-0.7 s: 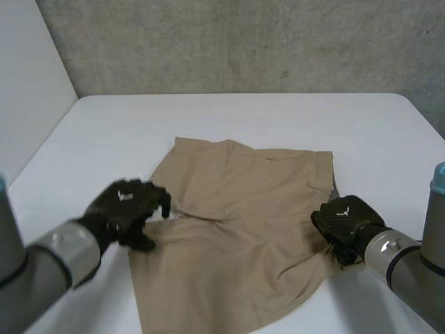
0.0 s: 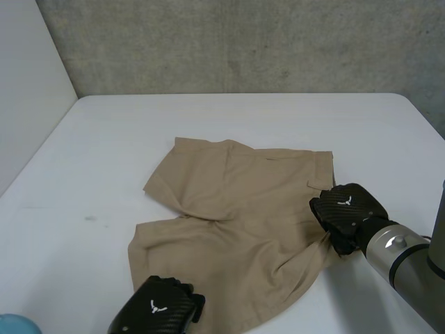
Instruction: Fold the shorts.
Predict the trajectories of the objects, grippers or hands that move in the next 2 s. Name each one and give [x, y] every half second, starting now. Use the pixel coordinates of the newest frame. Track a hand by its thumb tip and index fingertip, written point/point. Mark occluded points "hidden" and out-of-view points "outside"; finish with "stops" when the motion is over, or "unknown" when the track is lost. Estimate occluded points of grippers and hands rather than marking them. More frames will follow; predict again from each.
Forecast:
left robot hand: [183, 333]/[196, 321] [185, 333]/[197, 321] [179, 321]/[188, 312] [166, 310]/[174, 302] [124, 297]/[134, 285]
right robot hand: [332, 237]/[326, 230] [333, 234]/[328, 227] [335, 231]/[329, 224] [342, 234]/[335, 225] [372, 253]/[361, 242]

